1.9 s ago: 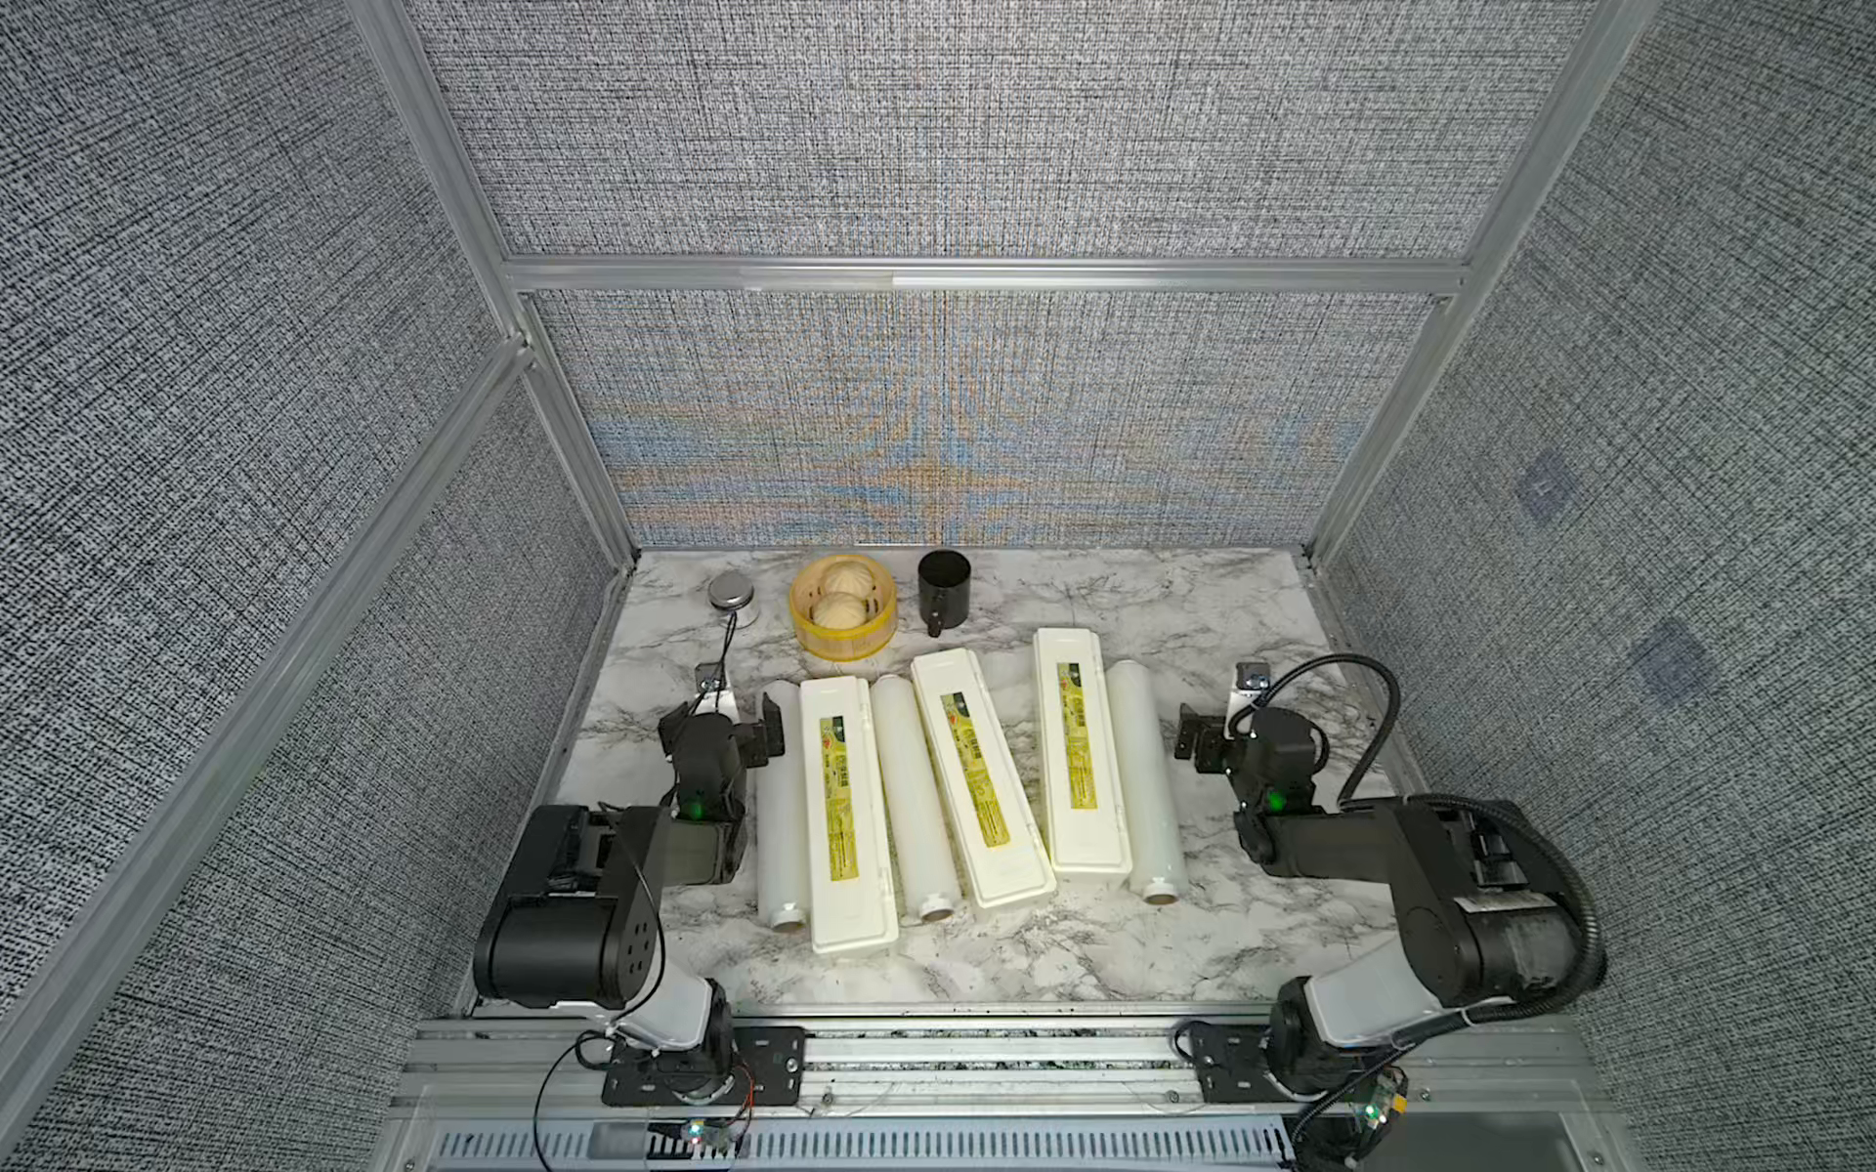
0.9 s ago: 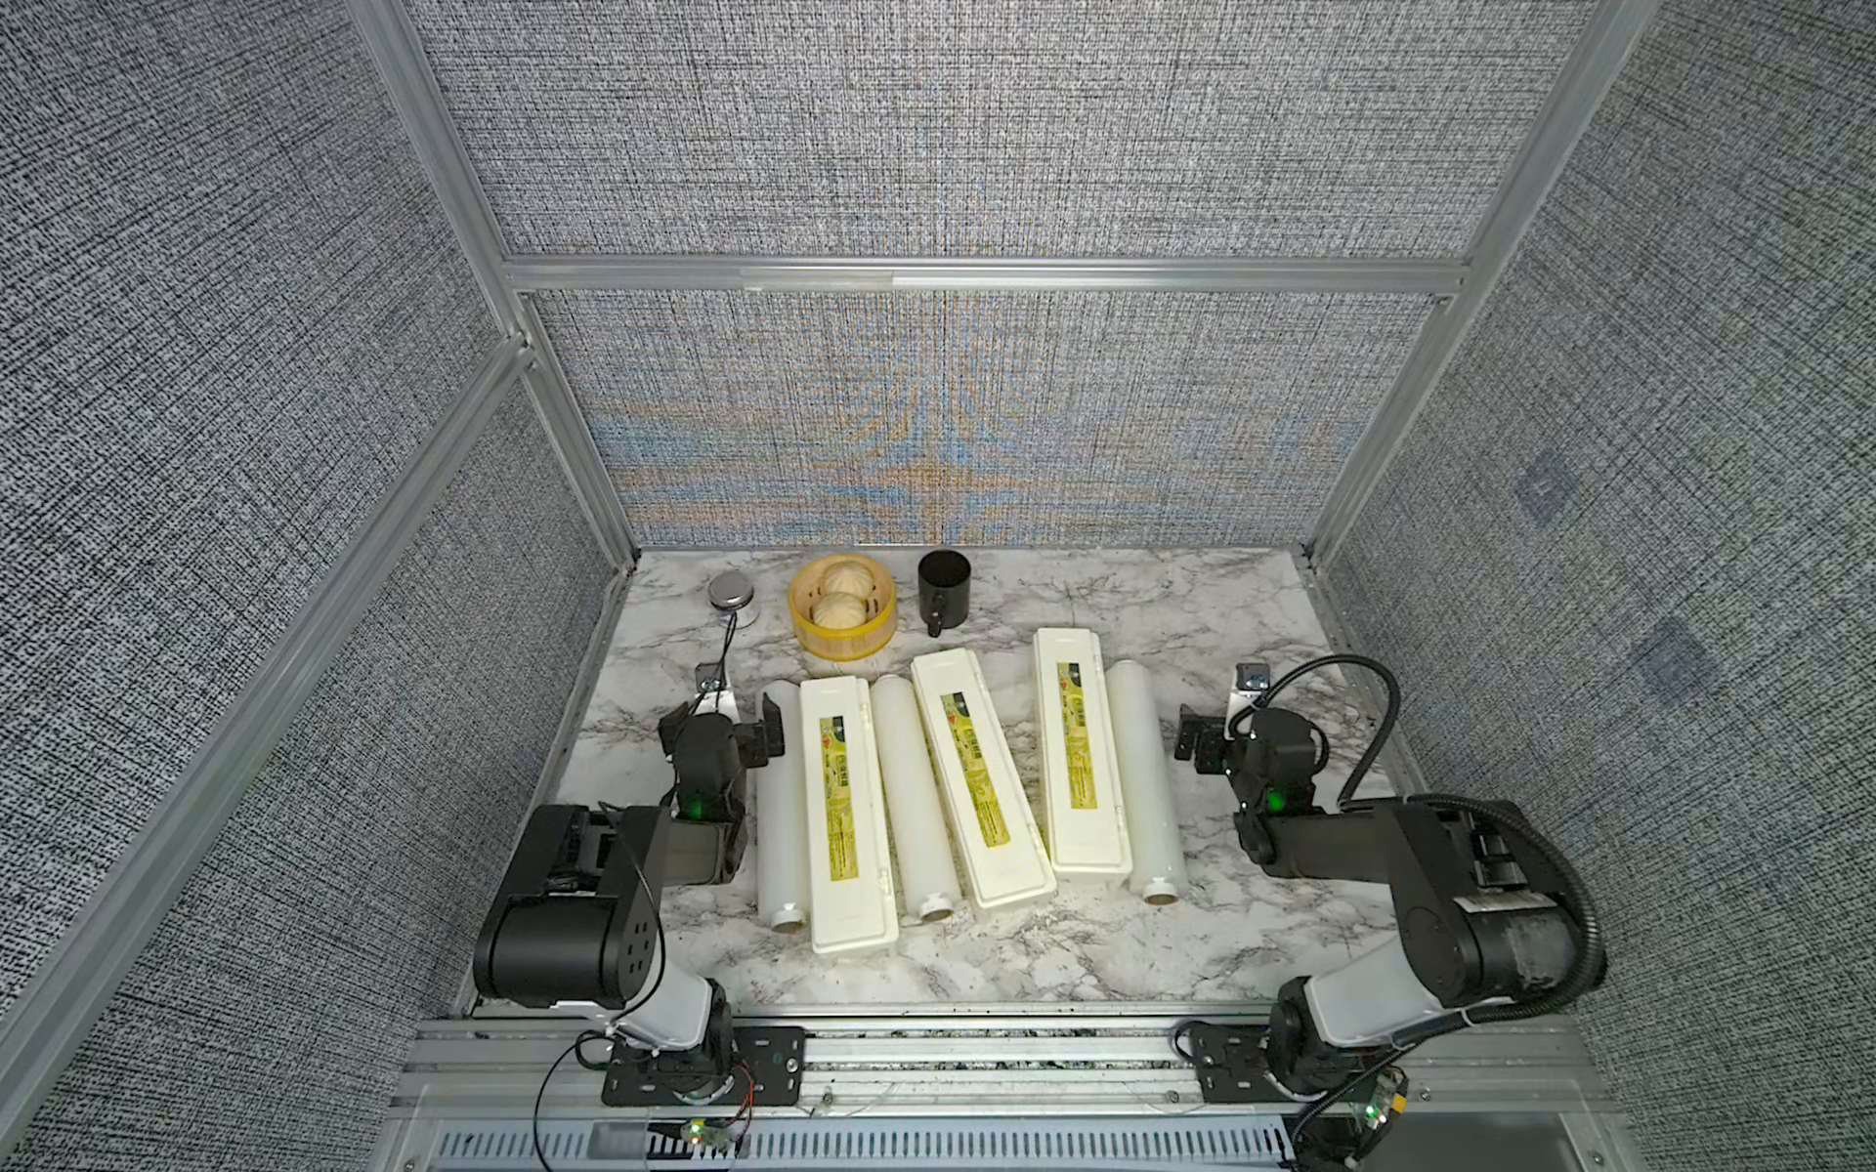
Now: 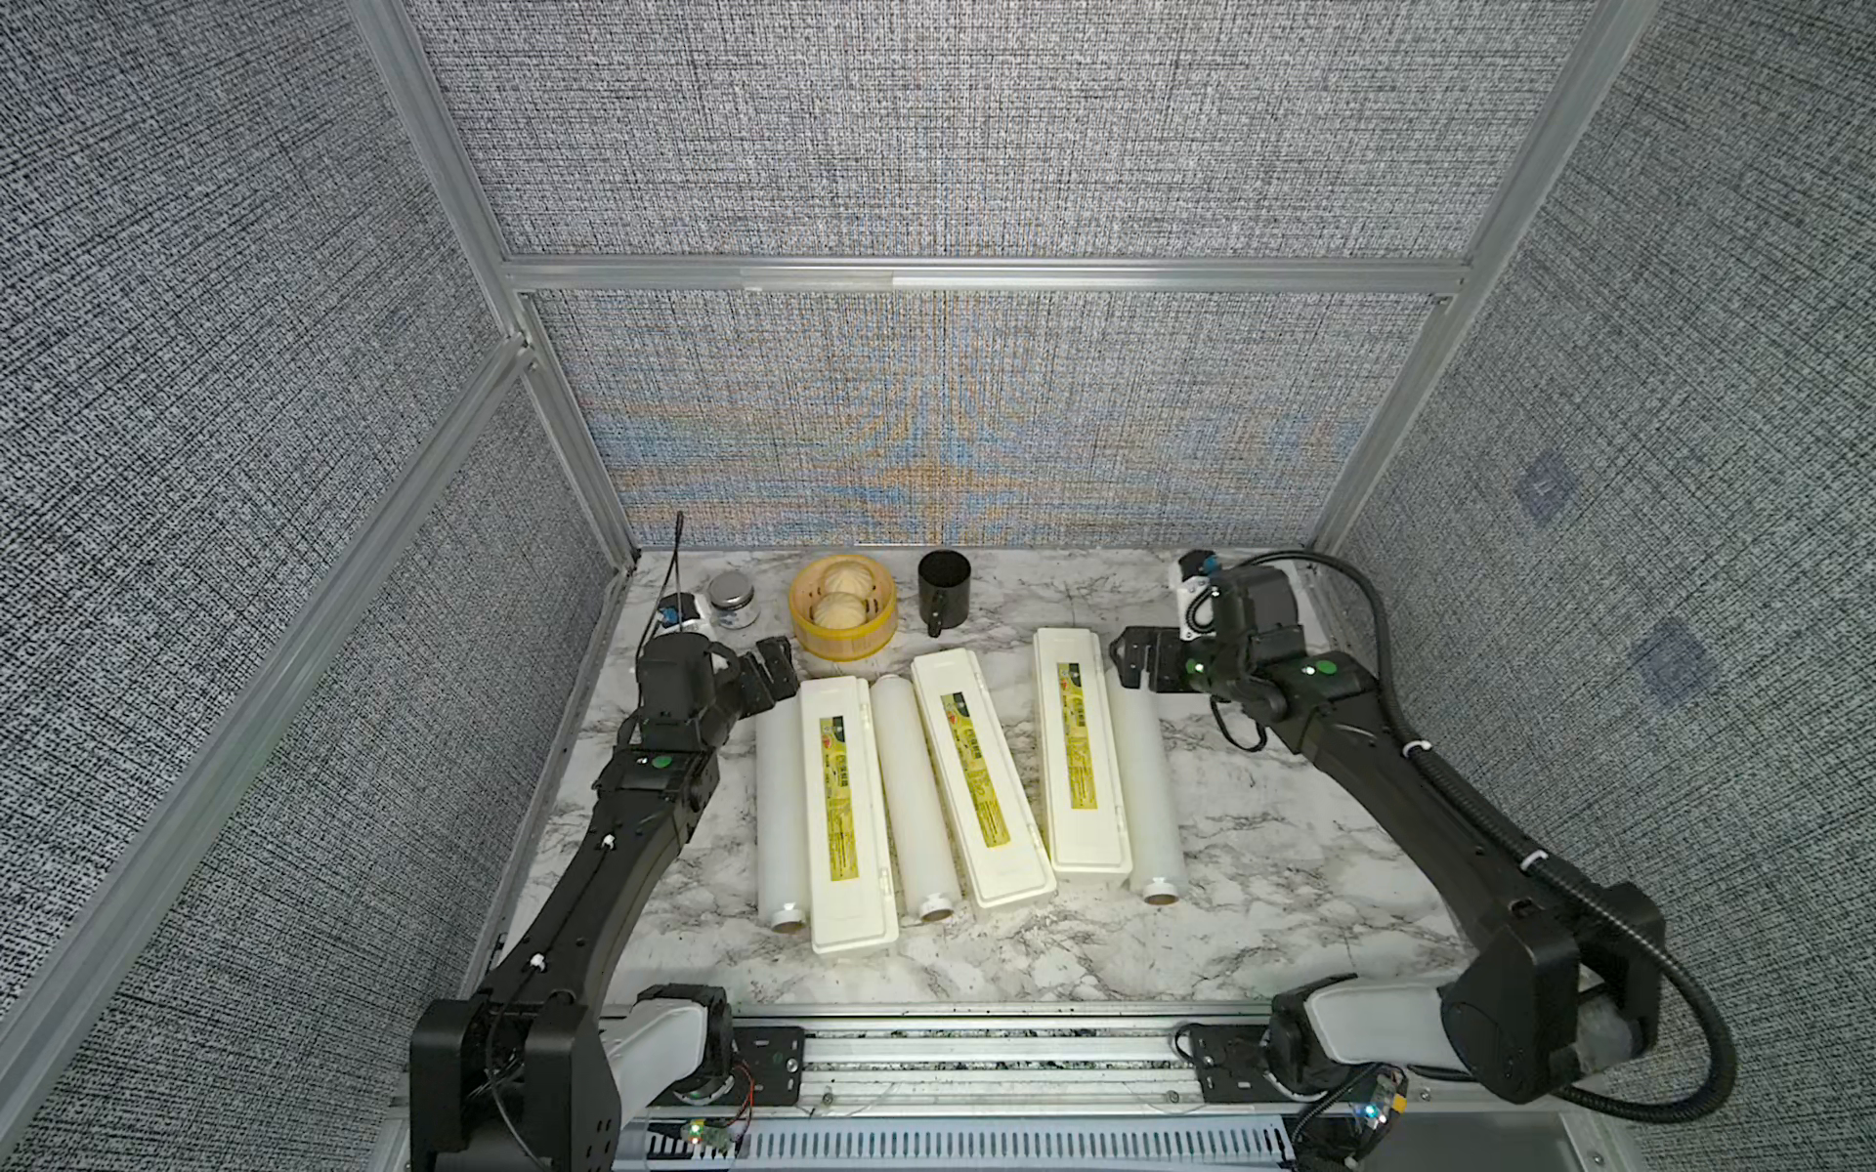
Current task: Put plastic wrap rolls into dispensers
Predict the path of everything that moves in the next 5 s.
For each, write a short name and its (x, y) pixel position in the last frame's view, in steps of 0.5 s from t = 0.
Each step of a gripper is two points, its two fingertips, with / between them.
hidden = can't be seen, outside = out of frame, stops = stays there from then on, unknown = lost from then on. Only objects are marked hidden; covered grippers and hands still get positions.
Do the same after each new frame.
white dispenser lid with yellow label: (1079, 747) (1079, 747) (1079, 747) (1091, 713) (1112, 692) (1129, 686) (1130, 687) (1132, 693) (1134, 704) (1108, 713) (1082, 721)
white dispenser base tray: (1079, 753) (1079, 753) (1079, 753) (1083, 721) (1083, 702) (1082, 695) (1082, 694) (1080, 701) (1075, 711) (1058, 718) (1044, 724)
robot's left gripper: (714, 666)/(783, 642) (751, 707)/(814, 678) (777, 717)/(838, 690) (800, 701)/(860, 676) (904, 632)/(949, 615) (1031, 587)/(1051, 576) (1053, 586)/(1065, 573) (1056, 596)/(1065, 585) (1042, 611)/(1060, 597) (1037, 625)/(1062, 608) (1033, 627)/(1062, 613)
robot's right gripper: (1112, 647)/(1182, 649) (1042, 723)/(1113, 723) (1037, 746)/(1107, 745) (1036, 728)/(1093, 728) (1062, 684)/(1112, 689) (1070, 683)/(1093, 692) (1064, 684)/(1074, 690) (1081, 661)/(1089, 671) (1081, 638)/(1103, 648) (1055, 650)/(1087, 659) (1046, 658)/(1080, 665)

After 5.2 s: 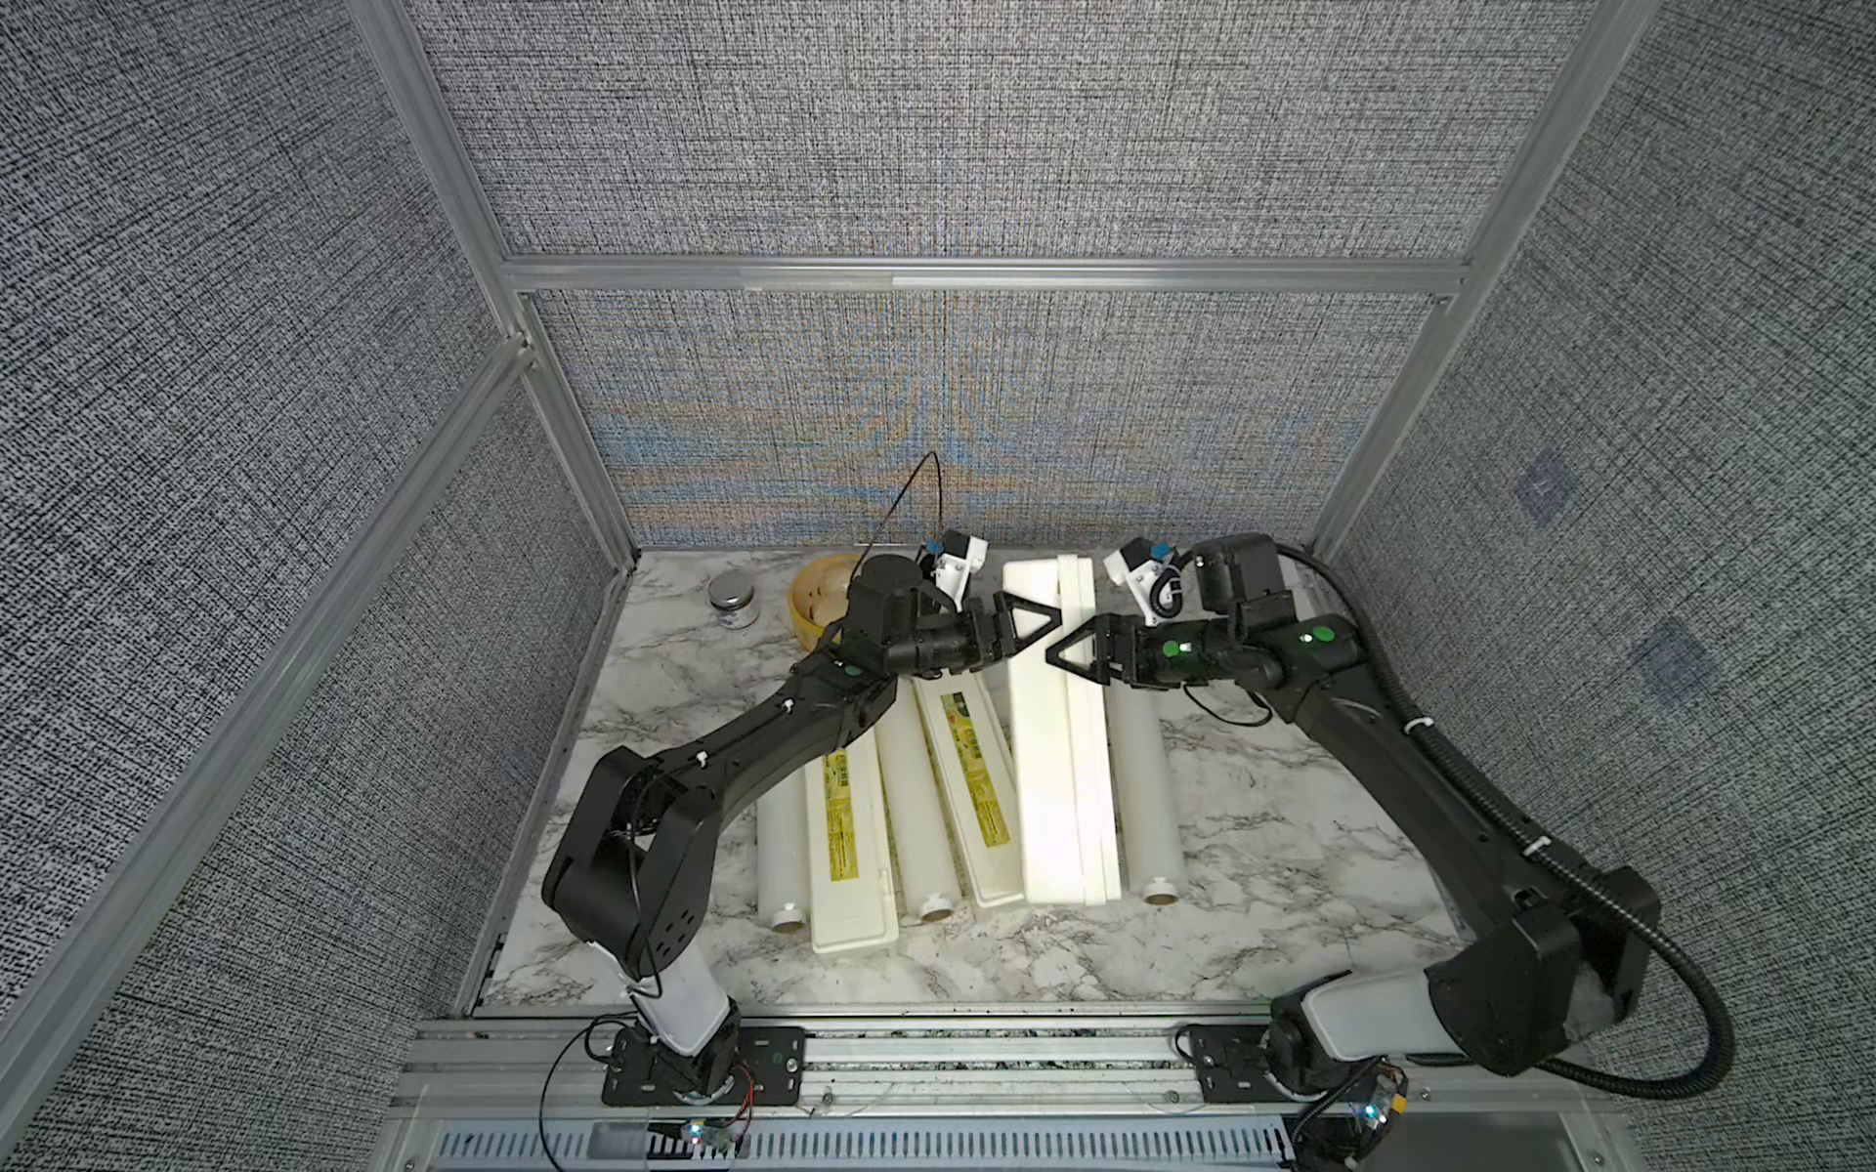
white dispenser lid with yellow label: (1085, 724) (1089, 726) (1097, 728) (1117, 737) (1195, 752) (1264, 754) (1270, 756) (1253, 766) stops
white dispenser base tray: (1046, 727) (1051, 731) (1052, 736) (1051, 735) (1044, 736) (1042, 740) (1045, 742) (1048, 744) (1069, 730) (1092, 712) (1098, 713)
robot's left gripper: (1032, 632)/(1061, 617) (1025, 645)/(1056, 624) (1014, 653)/(1048, 630) (1019, 650)/(1048, 627) (1016, 644)/(1044, 624) (1010, 655)/(1042, 634) (1010, 661)/(1042, 638) (1010, 664)/(1043, 640) (1038, 647)/(1071, 623) (1073, 627)/(1099, 601) (1057, 606)/(1076, 578)
robot's right gripper: (1048, 655)/(1087, 661) (1050, 660)/(1090, 665) (1055, 661)/(1083, 663) (1085, 662)/(1110, 664) (1149, 662)/(1177, 662) (1257, 686)/(1287, 682) (1209, 707)/(1242, 697) (1179, 693)/(1234, 686) (1122, 657)/(1155, 670) (1067, 669)/(1071, 677) (1096, 649)/(1096, 650)

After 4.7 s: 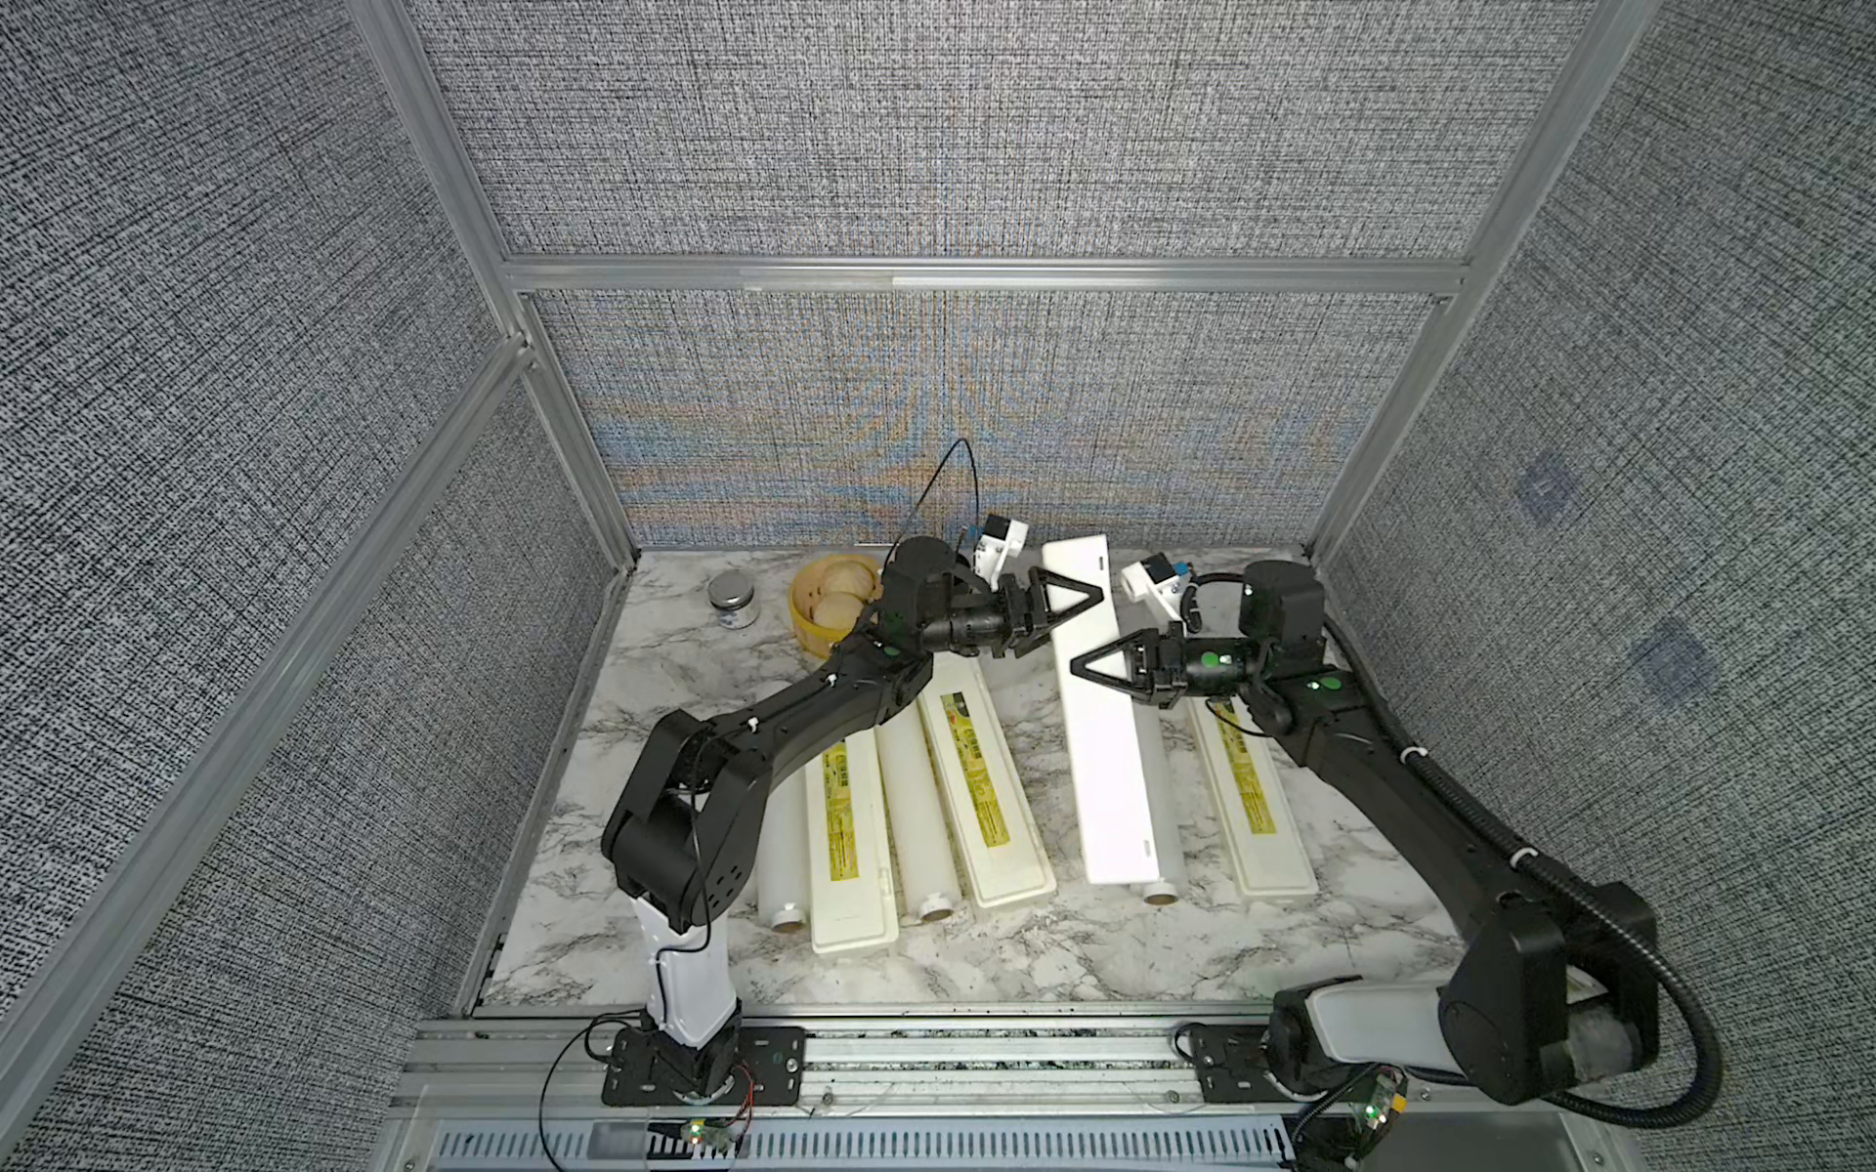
white dispenser base tray: (1099, 706) (1098, 718) (1097, 730) (1088, 738) stops
plastic wrap roll: (1143, 779) (1143, 779) (1143, 779) (1157, 781) (1174, 782) (1183, 782) (1180, 759) (1147, 712) (1098, 721) (1087, 740) (1088, 747)
robot's left gripper: (1078, 618)/(1100, 594) (1048, 610)/(1070, 585) (971, 658)/(1020, 639) (929, 693)/(984, 674) (940, 700)/(996, 681) (956, 701)/(1016, 685) (945, 704)/(1008, 688) (928, 710)/(991, 697) (904, 719)/(966, 704) stops
robot's right gripper: (1073, 666)/(1073, 667) (1083, 651)/(1084, 652) (1051, 698)/(1052, 699) (1038, 710)/(1062, 710) (1108, 715)/(1159, 718) (1148, 776)/(1212, 781) (1146, 764)/(1194, 768) (1124, 697)/(1174, 699) (1058, 704)/(1105, 705) (1056, 733)/(1103, 734) (1053, 749)/(1103, 747)

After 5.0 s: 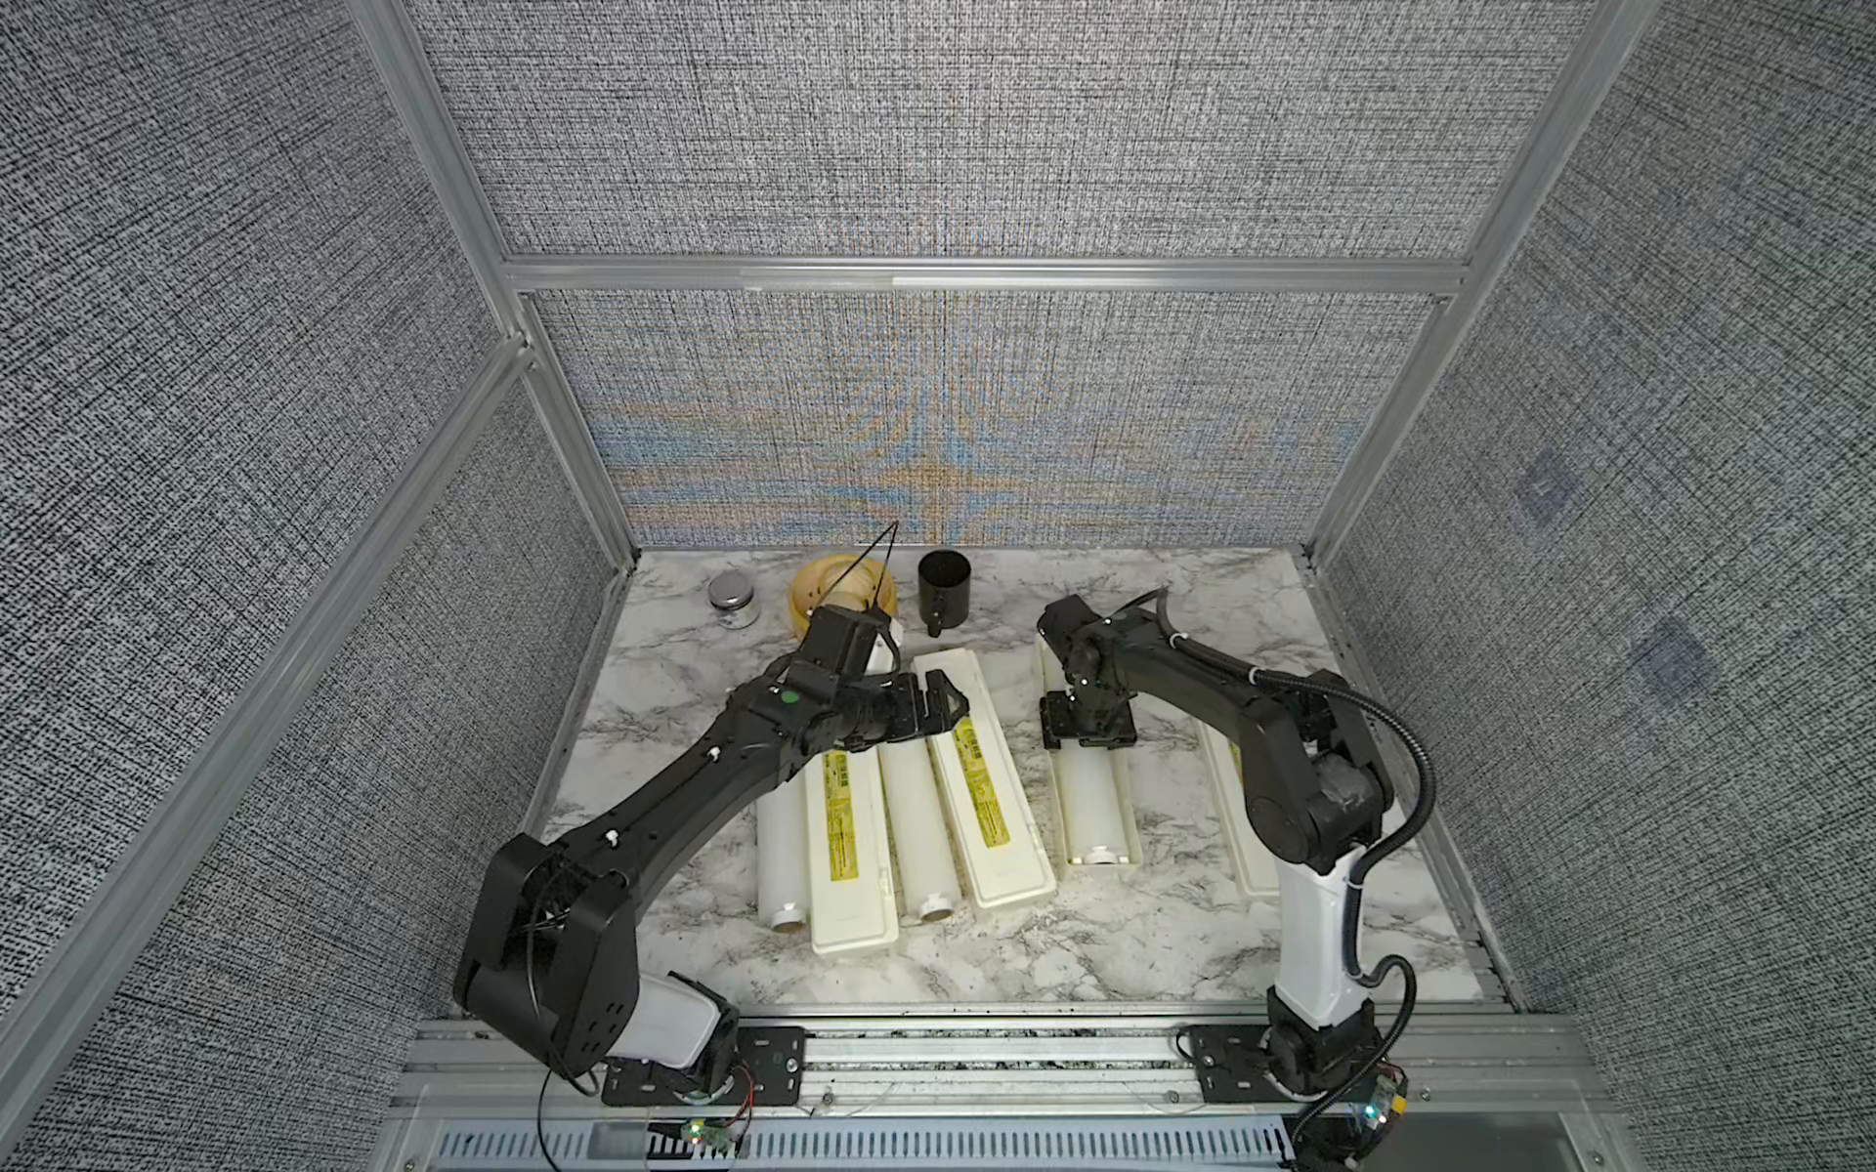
white dispenser lid with yellow label: (1246, 771) (1246, 771) (1246, 771) (1246, 771) (1237, 774) (1224, 780) (1214, 777) (1190, 753) (1165, 728) (1118, 732) (1100, 737)
robot's left gripper: (903, 720)/(965, 704) (907, 718)/(968, 701) (968, 707)/(1030, 694) (992, 715)/(1055, 703) (992, 720)/(1055, 708) (994, 717)/(1058, 705) (994, 718)/(1057, 706) (998, 713)/(1061, 700) (1005, 693)/(1068, 682) (1009, 677)/(1068, 660) (1028, 683)/(1078, 662)
robot's right gripper: (1053, 749)/(1103, 747) (1064, 724)/(1129, 718) (1172, 746)/(1249, 748) (1205, 745)/(1274, 754) (1192, 751)/(1262, 751) (1174, 758)/(1245, 763) (1183, 764)/(1255, 772) (1172, 771)/(1238, 778) (1133, 724)/(1198, 727) (1062, 728)/(1125, 731) (1057, 731)/(1120, 736)

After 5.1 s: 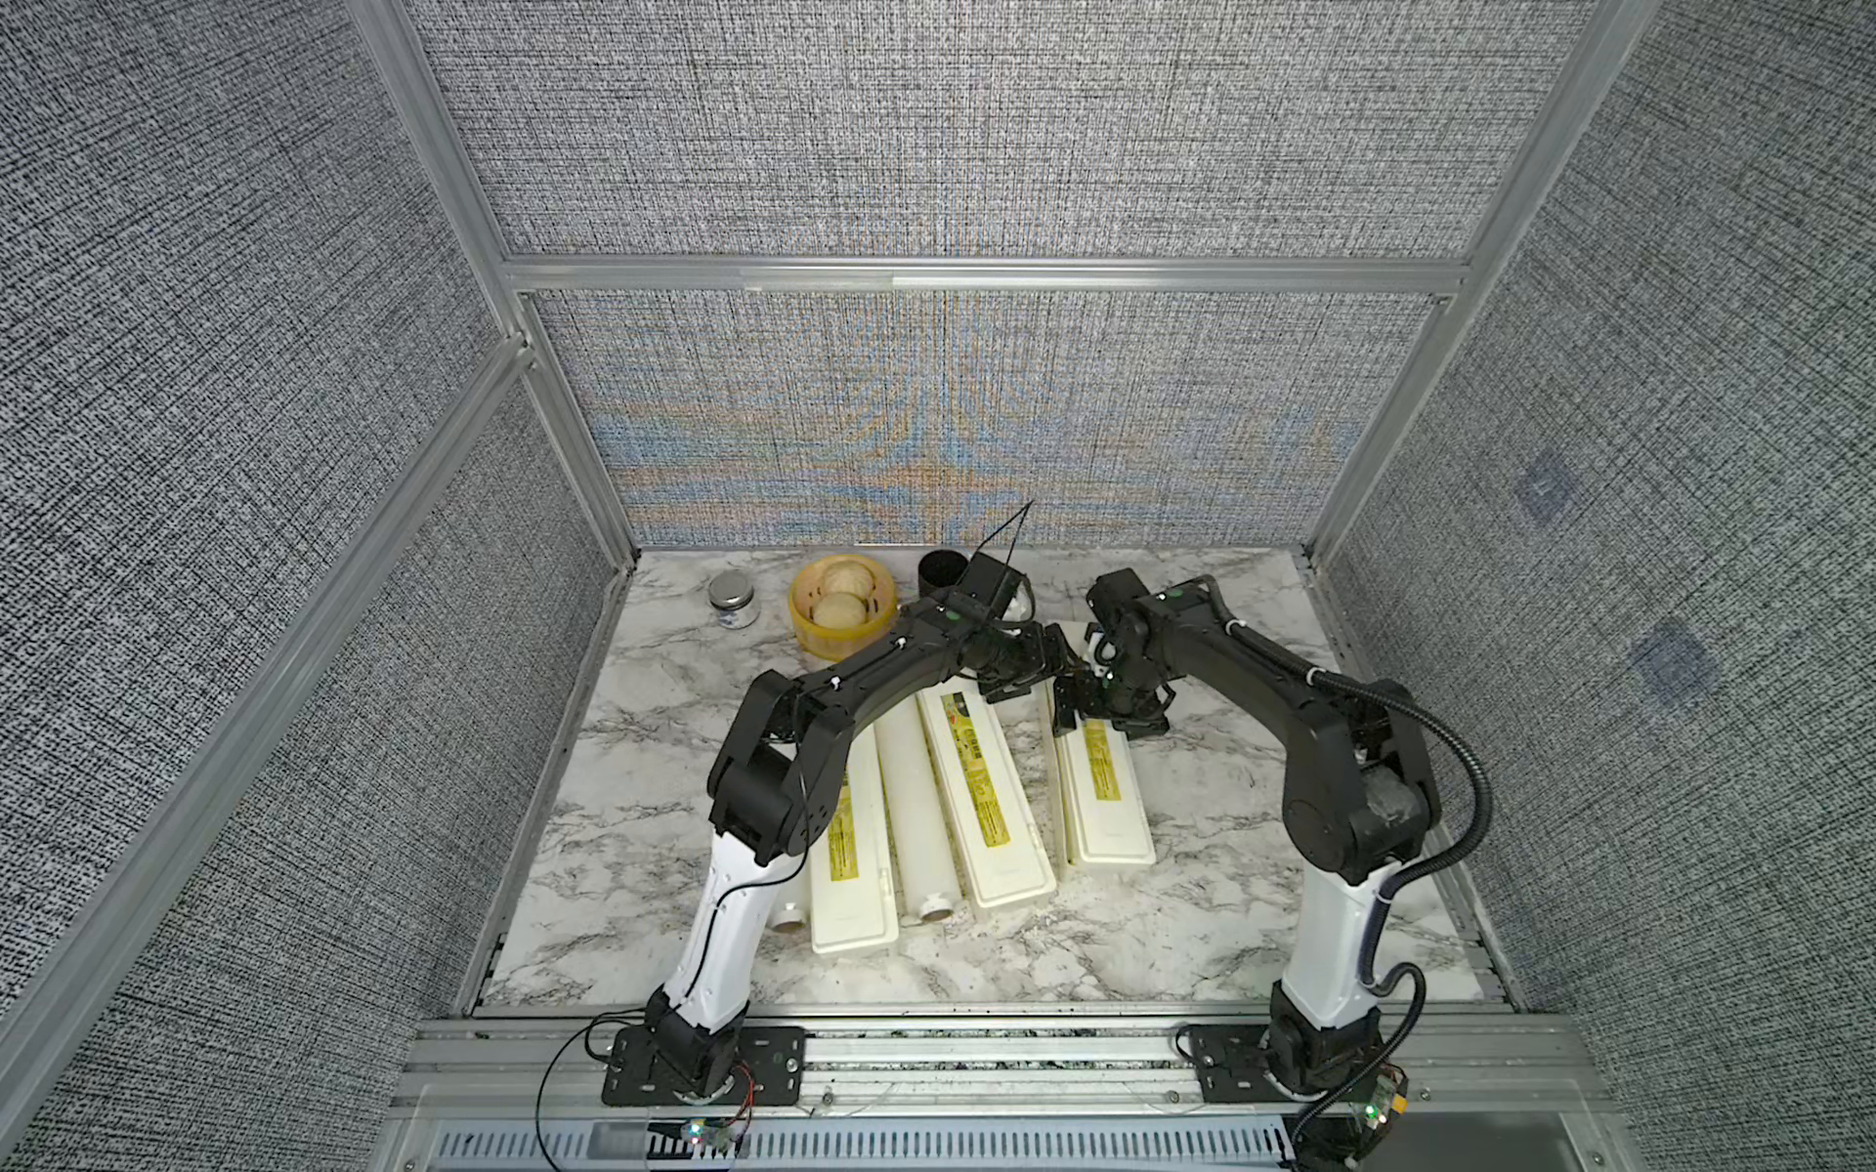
robot's left gripper: (1031, 686)/(1079, 665) (1035, 697)/(1075, 676) (1037, 702)/(1074, 683) (1039, 709)/(1074, 688) (1065, 723)/(1100, 702) (1072, 735)/(1106, 716) (1069, 732)/(1103, 711) (1068, 755)/(1106, 733) (1081, 779)/(1117, 756) stops
robot's right gripper: (1056, 733)/(1119, 738) (1047, 738)/(1113, 745) (1040, 733)/(1105, 744) (1036, 751)/(1101, 760) (1070, 762)/(1135, 762) (1082, 767)/(1152, 764) (1096, 805)/(1163, 808) (1096, 817)/(1158, 824) (1091, 816)/(1158, 821) (1100, 807)/(1166, 812) (1106, 803)/(1157, 827)

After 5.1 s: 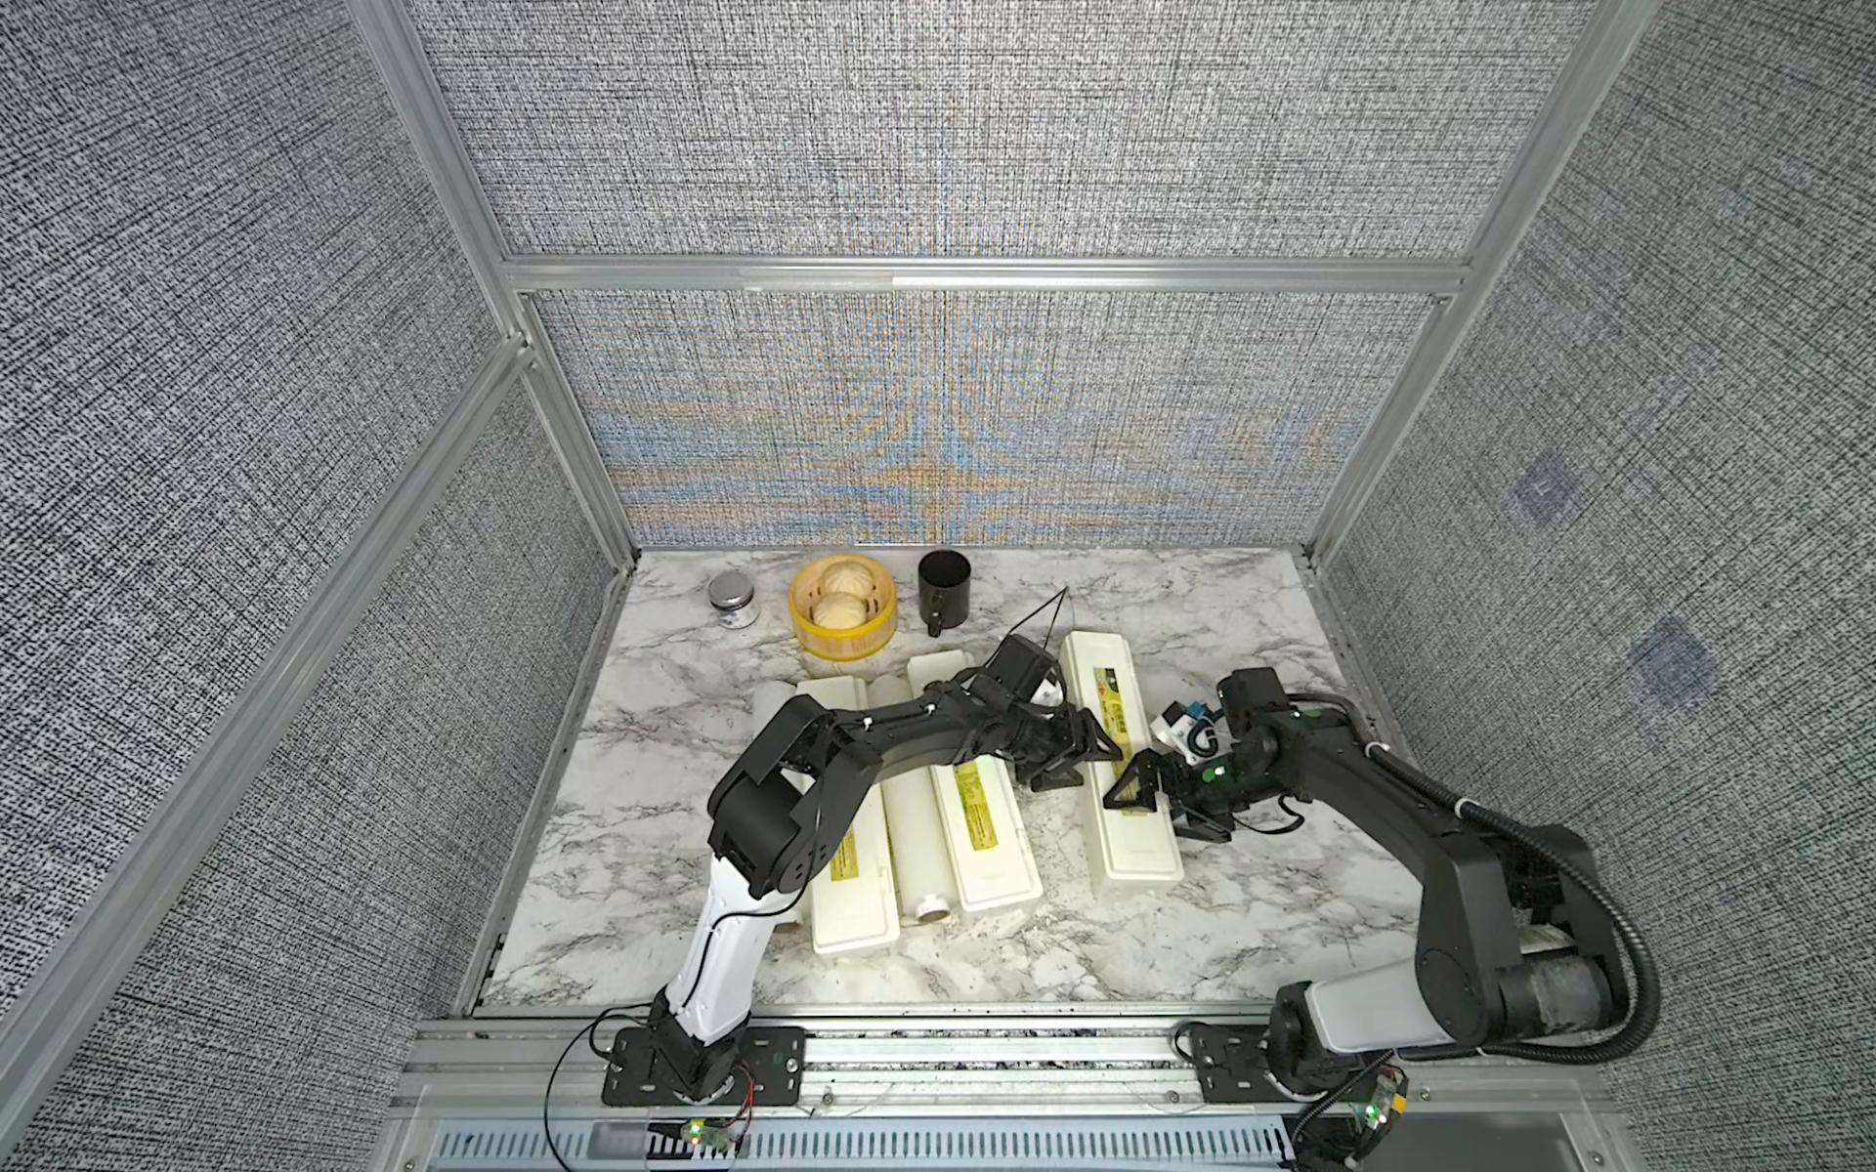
robot's left gripper: (1086, 782)/(1121, 760) (1083, 826)/(1120, 803) (1093, 839)/(1127, 811) (1080, 791)/(1115, 767) (1084, 720)/(1116, 696) (1091, 702)/(1119, 678) (1085, 707)/(1109, 686) (1068, 696)/(1097, 671) (1047, 723)/(1077, 699) (1047, 730)/(1077, 706) (1070, 740)/(1102, 717)
robot's right gripper: (1103, 804)/(1153, 829) (1098, 817)/(1146, 844) (1096, 827)/(1144, 853) (1117, 782)/(1165, 814) (1124, 705)/(1164, 738) (1113, 684)/(1142, 713) (1110, 687)/(1148, 712) (1093, 740)/(1156, 753) (1093, 752)/(1163, 757) (1102, 753)/(1175, 754) (1113, 750)/(1188, 755)

